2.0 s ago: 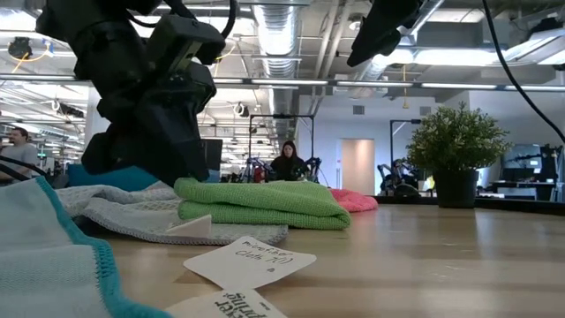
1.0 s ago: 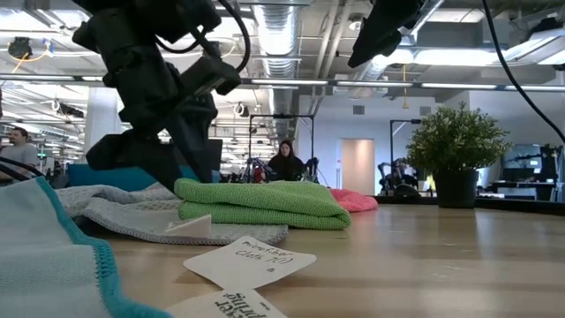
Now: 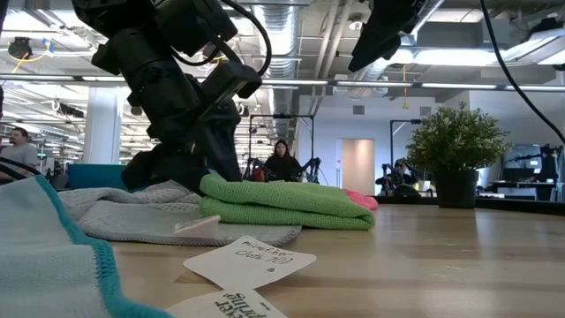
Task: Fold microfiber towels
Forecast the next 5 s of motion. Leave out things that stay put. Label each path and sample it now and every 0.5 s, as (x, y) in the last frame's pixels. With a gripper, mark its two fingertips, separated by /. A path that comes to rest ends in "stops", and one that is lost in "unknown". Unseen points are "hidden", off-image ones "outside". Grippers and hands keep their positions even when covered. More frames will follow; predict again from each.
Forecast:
green microfiber towel: (282, 204) (280, 204) (250, 194) (228, 191) (222, 193) (227, 195) (233, 196) (219, 185) (201, 174) (201, 153) (214, 123)
robot's left gripper: (225, 205)/(239, 194) (233, 200)/(235, 199) (215, 177)/(215, 177) (192, 160)/(192, 160) (193, 178)/(197, 175) (186, 195)/(200, 189) (205, 201)/(215, 194) (212, 184)/(213, 183) (176, 159)/(176, 159) (182, 144)/(182, 144) (206, 103)/(206, 103)
robot's right gripper: (354, 58)/(351, 71) (353, 60)/(350, 73) (353, 61)/(350, 73) (353, 63)/(349, 74) (354, 63)/(350, 74) (355, 65)/(350, 75) (357, 68)/(353, 78) (356, 70)/(352, 79) (353, 77)/(350, 85) (352, 83)/(350, 89) (352, 83)/(349, 89)

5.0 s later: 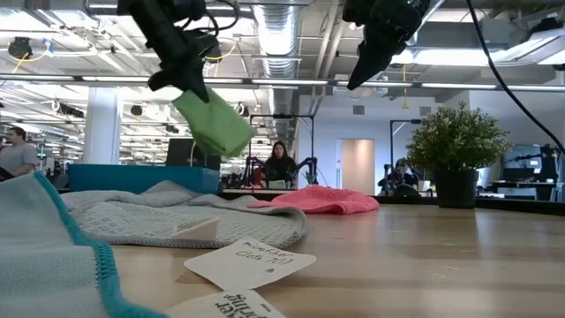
green microfiber towel: (214, 123) (186, 141) (160, 151) (163, 152) (167, 153) (168, 161) (166, 169) (164, 172) stops
robot's left gripper: (206, 103)/(206, 103) (186, 120)/(186, 120) (159, 133)/(159, 133) (153, 134)/(153, 134) (168, 141)/(168, 141) (169, 149)/(169, 149) (171, 167)/(171, 167) (168, 169)/(175, 169) (170, 174)/(185, 173) (174, 161)/(187, 160) (159, 137)/(167, 139)

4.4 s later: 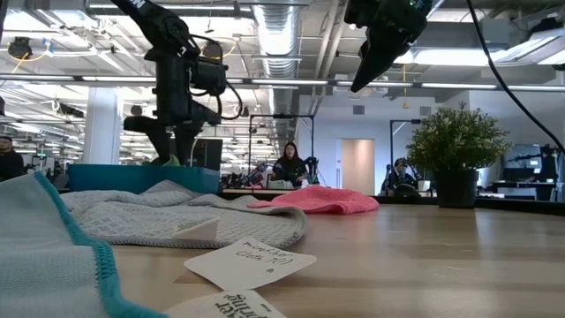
green microfiber towel: (163, 173) (163, 173) (163, 173) (162, 173) (158, 174) (155, 175) (151, 175) (147, 175) (147, 175) (147, 175) hidden
robot's left gripper: (169, 165)/(182, 164) (165, 138)/(174, 140) (150, 144)/(155, 146) (157, 161)/(162, 164) (156, 175)/(161, 180) (135, 164)/(135, 164) (129, 168)/(129, 169) (119, 159)/(120, 164) (164, 147)/(168, 151) (155, 174)/(160, 179) (158, 195)/(164, 198)

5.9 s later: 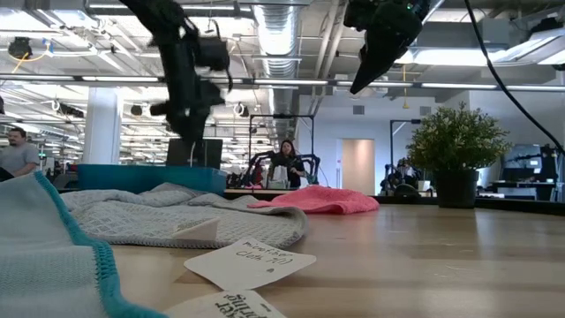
pink microfiber towel: (321, 201) (321, 201) (321, 201) (321, 201) (321, 201) (308, 189) (308, 174) (308, 161) (307, 160) stops
robot's left gripper: (192, 145)/(200, 145) (220, 113)/(222, 108) (250, 174)/(250, 175) (256, 206)/(256, 211) (255, 206)/(255, 207) (272, 151)/(272, 151) (297, 89)/(297, 89) (305, 86)/(305, 86) (303, 87)/(303, 87) (295, 68)/(295, 68) (297, 68)/(297, 68)
robot's right gripper: (355, 88)/(352, 93) (363, 73)/(356, 81) (375, 48)/(364, 62) (378, 46)/(367, 62) (378, 47)/(367, 62) (382, 55)/(369, 68) (344, 82)/(341, 87) (314, 87)/(318, 90) (306, 111)/(317, 106) (317, 121)/(330, 117) (304, 98)/(320, 95)

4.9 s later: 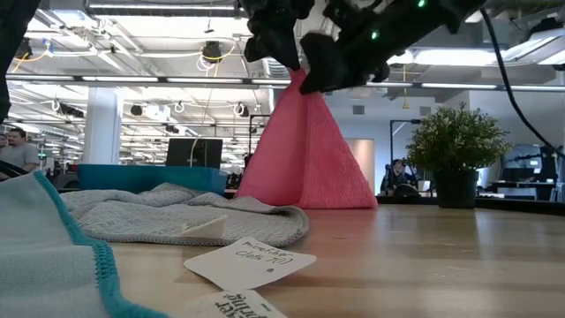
pink microfiber towel: (305, 156) (305, 153) (302, 140) (302, 138) (300, 140) (290, 147) (251, 159) (241, 180) (247, 192) stops
robot's left gripper: (296, 70)/(296, 70) (301, 55)/(301, 55) (302, 18)/(302, 18) (292, 20)/(292, 20) (301, 15)/(301, 15) (267, 27)/(267, 27) (224, 41)/(224, 41) (209, 102)/(209, 102) (210, 157)/(210, 157) (205, 158)/(207, 157) (214, 141)/(223, 134)
robot's right gripper: (300, 93)/(316, 92) (309, 107)/(326, 102) (315, 110)/(332, 104) (314, 114)/(327, 108) (313, 104)/(324, 100) (315, 86)/(328, 83) (332, 137)/(339, 141) (360, 146)/(362, 150) (375, 138)/(374, 144) (369, 158)/(370, 162) (369, 198)/(375, 201)

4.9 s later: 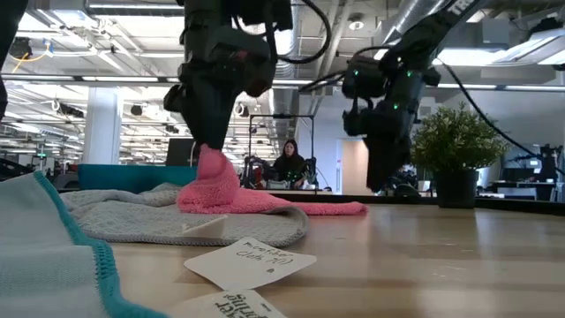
pink microfiber towel: (247, 193) (247, 193) (247, 193) (272, 190) (292, 185) (296, 181) (299, 173) (334, 148) (362, 135) (382, 141) (418, 140)
robot's left gripper: (205, 152)/(215, 147) (211, 108)/(219, 102) (207, 93)/(215, 88) (204, 94)/(211, 90) (266, 102)/(268, 97) (318, 135)/(316, 131) (311, 107)/(312, 100) (304, 57)/(305, 49) (295, 71)/(297, 65) (345, 46)/(345, 37) (389, 49)/(387, 41)
robot's right gripper: (369, 189)/(374, 193) (359, 199)/(366, 200) (362, 212)/(367, 211) (374, 204)/(374, 204) (386, 143)/(386, 143) (395, 138)/(395, 138) (388, 115)/(388, 115) (361, 43)/(361, 44) (358, 3)/(358, 3) (422, 16)/(421, 16) outside

